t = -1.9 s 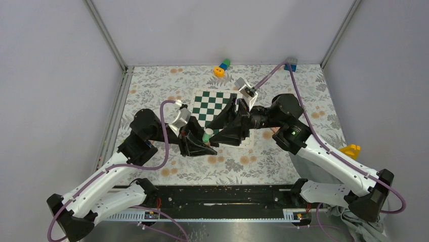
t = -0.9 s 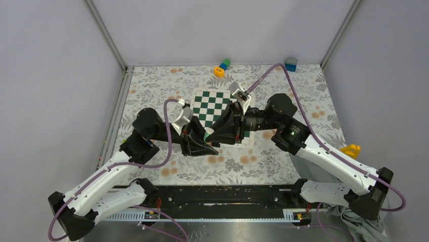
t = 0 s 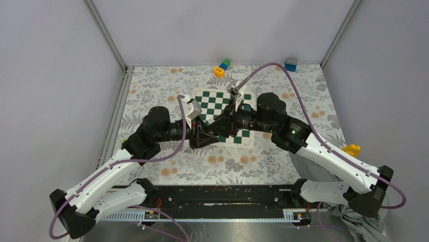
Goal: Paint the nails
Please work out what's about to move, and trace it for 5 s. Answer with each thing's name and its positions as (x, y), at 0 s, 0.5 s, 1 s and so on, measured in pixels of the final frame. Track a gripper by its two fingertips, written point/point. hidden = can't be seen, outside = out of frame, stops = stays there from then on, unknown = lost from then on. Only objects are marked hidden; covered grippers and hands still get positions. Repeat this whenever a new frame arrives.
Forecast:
nail polish bottle with white cap: (208, 130) hidden hidden hidden (209, 134) (210, 143) (210, 145) (211, 146) (211, 143) (210, 135) (208, 129)
robot's left gripper: (219, 134)/(220, 138) (209, 127)/(212, 130) (209, 124)/(212, 128) (213, 126)/(216, 130) (220, 143)/(219, 148) (221, 153)/(219, 158) (222, 155)/(220, 160) (222, 155)/(220, 161) (222, 155)/(220, 161) (221, 141)/(221, 146) (215, 131)/(217, 135)
robot's right gripper: (207, 128)/(209, 124) (201, 120)/(205, 119) (201, 119)/(212, 116) (220, 116)/(232, 109) (224, 146)/(225, 125) (218, 153)/(212, 132) (212, 151)/(207, 135) (210, 149)/(207, 139) (208, 146)/(207, 140) (207, 133)/(208, 128) (206, 124)/(210, 121)

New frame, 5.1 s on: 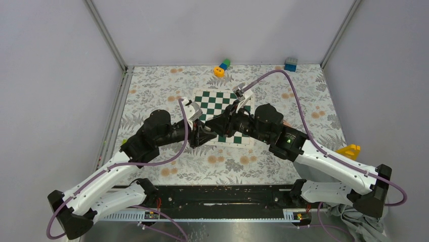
nail polish bottle with white cap: (208, 128) (205, 126) (209, 126) (213, 140) (213, 150) (212, 148) (211, 148) (210, 146) (207, 139) (206, 134) (205, 130)
robot's left gripper: (214, 130)/(216, 134) (210, 126)/(213, 130) (215, 130)/(217, 134) (221, 146)/(221, 152) (221, 157)/(219, 163) (221, 157)/(219, 162) (221, 157)/(218, 162) (221, 156)/(219, 161) (219, 147)/(218, 152) (216, 136)/(217, 141) (212, 131)/(215, 135)
robot's right gripper: (206, 122)/(210, 120) (205, 118)/(210, 117) (222, 111)/(238, 105) (224, 136)/(230, 116) (222, 152)/(217, 130) (216, 158)/(208, 138) (212, 158)/(206, 143) (207, 150)/(205, 143) (202, 142)/(202, 136) (201, 130)/(203, 126) (200, 125)/(203, 122)

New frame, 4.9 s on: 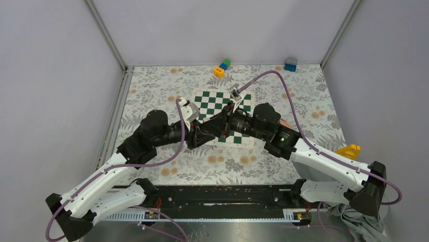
nail polish bottle with white cap: (205, 130) hidden hidden hidden (206, 129) (209, 137) (211, 145) (212, 145) (211, 141) (208, 133) hidden
robot's left gripper: (213, 131)/(215, 136) (211, 130)/(214, 134) (215, 133)/(216, 137) (215, 131)/(215, 135) (217, 137)/(217, 142) (221, 154)/(219, 159) (221, 156)/(219, 161) (221, 155)/(219, 160) (221, 152)/(219, 157) (219, 138)/(219, 143) (212, 128)/(214, 131)
robot's right gripper: (200, 125)/(203, 122) (199, 123)/(203, 120) (199, 125)/(203, 121) (202, 133)/(209, 123) (215, 134)/(221, 119) (215, 145)/(210, 129) (211, 145)/(206, 132) (207, 145)/(205, 138) (207, 143)/(206, 137) (203, 128)/(205, 124) (199, 118)/(204, 116)

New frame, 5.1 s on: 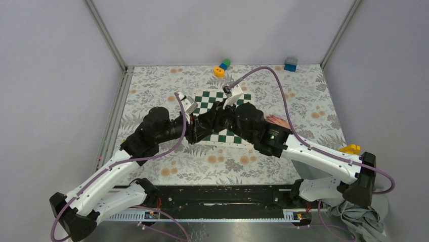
nail polish bottle with white cap: hidden hidden (207, 130) (207, 138) (208, 144) (208, 144) (208, 143) (208, 144) (208, 137) (205, 129) hidden
robot's left gripper: (210, 127)/(213, 130) (208, 126)/(211, 129) (215, 130)/(216, 134) (219, 147)/(217, 153) (219, 154)/(217, 159) (219, 154)/(217, 159) (219, 154)/(217, 159) (220, 154)/(217, 160) (219, 146)/(218, 151) (213, 131)/(215, 135) (206, 126)/(209, 129)
robot's right gripper: (198, 117)/(203, 115) (197, 115)/(206, 112) (208, 106)/(224, 99) (212, 148)/(208, 125) (210, 155)/(202, 134) (208, 154)/(202, 133) (205, 149)/(201, 137) (203, 145)/(201, 139) (202, 138)/(201, 132) (197, 121)/(200, 118) (194, 115)/(198, 114)

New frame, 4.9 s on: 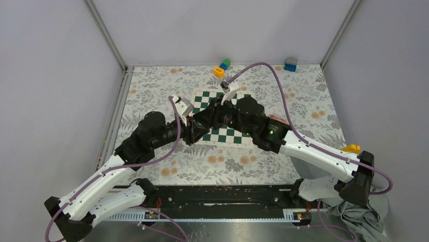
nail polish bottle with white cap: hidden hidden (203, 122) (210, 139) (210, 144) (210, 144) (210, 138) (209, 133) (209, 129) (209, 127) (211, 135)
robot's left gripper: (206, 126)/(210, 129) (207, 125)/(210, 129) (211, 127)/(214, 131) (220, 146)/(220, 151) (221, 153)/(219, 159) (221, 153)/(219, 159) (221, 154)/(219, 159) (220, 142)/(221, 147) (215, 134)/(218, 137) (216, 131)/(218, 135) (221, 139)/(221, 144)
robot's right gripper: (194, 116)/(198, 114) (193, 115)/(201, 113) (212, 106)/(224, 98) (222, 140)/(221, 119) (214, 143)/(207, 126) (211, 149)/(205, 136) (206, 143)/(205, 140) (207, 133)/(207, 129) (207, 124)/(209, 122) (210, 126)/(220, 119) (221, 141)/(223, 124)

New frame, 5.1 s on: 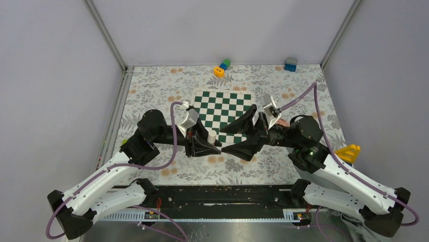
nail polish bottle with white cap: (212, 138) (211, 147) (212, 148) (209, 141) (206, 130) (204, 127) hidden (206, 124) (204, 139) (204, 147) (204, 150)
robot's left gripper: (222, 146)/(221, 151) (221, 159)/(219, 164) (222, 158)/(220, 164) (221, 153)/(219, 158) (215, 136)/(216, 140) (208, 129)/(211, 132) (204, 125)/(207, 128) (211, 129)/(213, 133) (213, 148)/(212, 154) (212, 155)/(210, 160) (213, 157)/(211, 163)
robot's right gripper: (221, 147)/(220, 129) (214, 154)/(209, 137) (208, 151)/(204, 141) (204, 143)/(203, 138) (200, 127)/(202, 123) (200, 119)/(203, 117) (197, 114)/(201, 113) (218, 109)/(231, 104) (226, 151)/(229, 127) (216, 163)/(213, 137) (213, 156)/(209, 131)

